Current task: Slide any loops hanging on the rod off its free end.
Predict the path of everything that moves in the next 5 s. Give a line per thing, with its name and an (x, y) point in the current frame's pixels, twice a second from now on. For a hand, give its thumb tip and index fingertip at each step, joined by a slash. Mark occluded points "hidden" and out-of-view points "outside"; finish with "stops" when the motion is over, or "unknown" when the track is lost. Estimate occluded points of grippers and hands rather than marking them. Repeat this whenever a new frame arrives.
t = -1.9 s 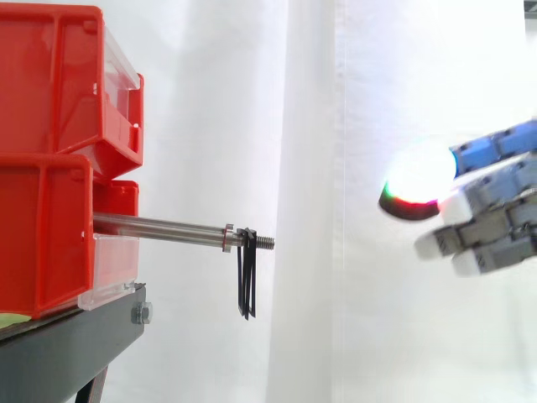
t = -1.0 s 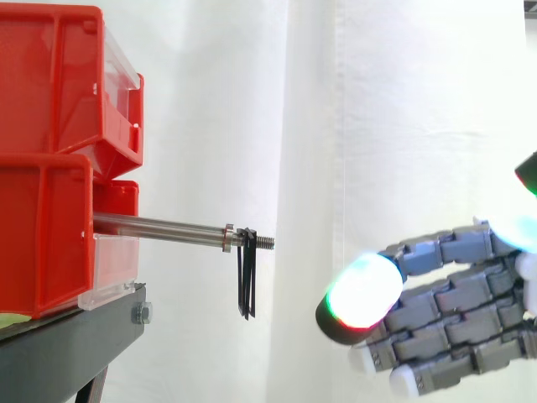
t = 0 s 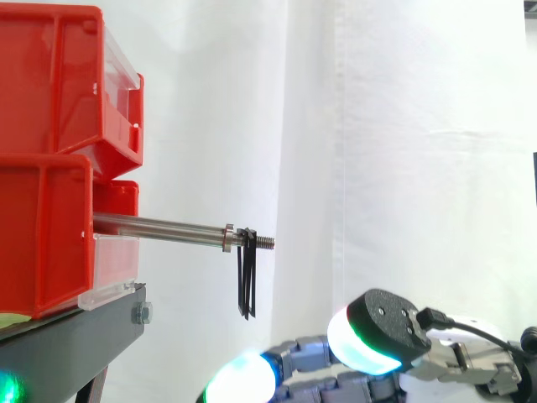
black rectangular loop: (245, 273) (245, 273) (245, 273) (245, 273) (245, 273) (245, 273) (243, 272) (255, 266) (260, 265) (263, 265) (277, 287)
black rectangular loop: (248, 274) (248, 274) (248, 274) (248, 274) (248, 274) (248, 274) (248, 274) (258, 268) (264, 266) (266, 266) (281, 287)
black rectangular loop: (251, 275) (251, 275) (251, 275) (251, 275) (251, 275) (251, 275) (251, 275) (266, 268) (271, 266) (273, 266) (294, 292)
five-fingered robot hand: (347, 349)/(233, 391) (346, 334)/(226, 367) (329, 315)/(208, 345) (303, 293)/(184, 330) (295, 285)/(187, 325) (291, 289)/(197, 326) (284, 287)/(204, 316) (277, 292)/(239, 313) (277, 292)/(251, 315) (280, 291)/(255, 317) (302, 324)/(277, 349)

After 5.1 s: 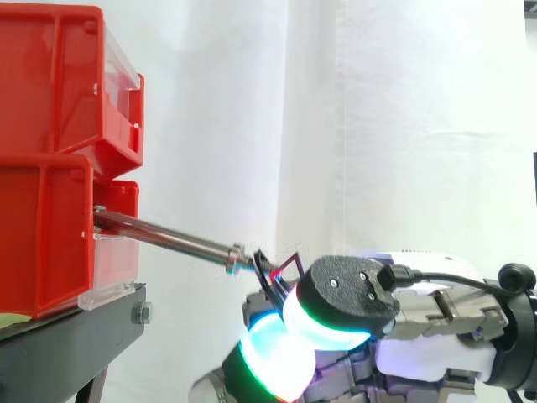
black rectangular loop: (280, 292) (321, 289) (363, 289) (388, 254) (383, 212) (384, 178) (380, 171) (378, 174) (390, 162) (388, 156) (396, 179)
black rectangular loop: (284, 292) (325, 288) (368, 286) (394, 253) (396, 210) (414, 176) hidden hidden hidden hidden hidden
black rectangular loop: (300, 299) (337, 286) (376, 279) (400, 247) (402, 211) (424, 297) hidden hidden hidden hidden hidden
five-fingered robot hand: (307, 332)/(283, 357) (355, 306)/(330, 332) (403, 288)/(379, 316) (425, 253)/(398, 275) (421, 209)/(393, 231) (422, 177)/(393, 198) (415, 142)/(396, 178) (405, 150)/(399, 178) (413, 156)/(399, 179) (414, 151)/(398, 173) (425, 170)/(410, 191)

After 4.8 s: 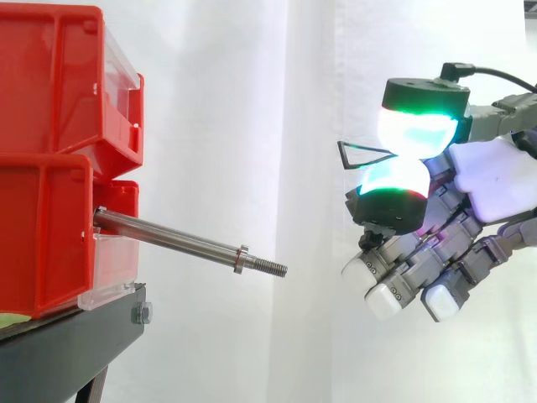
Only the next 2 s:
black rectangular loop: (384, 155) (413, 214) (485, 204) (488, 181) (477, 160)
five-fingered robot hand: (412, 147)/(398, 169) (446, 206)/(429, 224) (514, 201)/(492, 216) (519, 180)/(495, 195) (511, 160)/(485, 176)

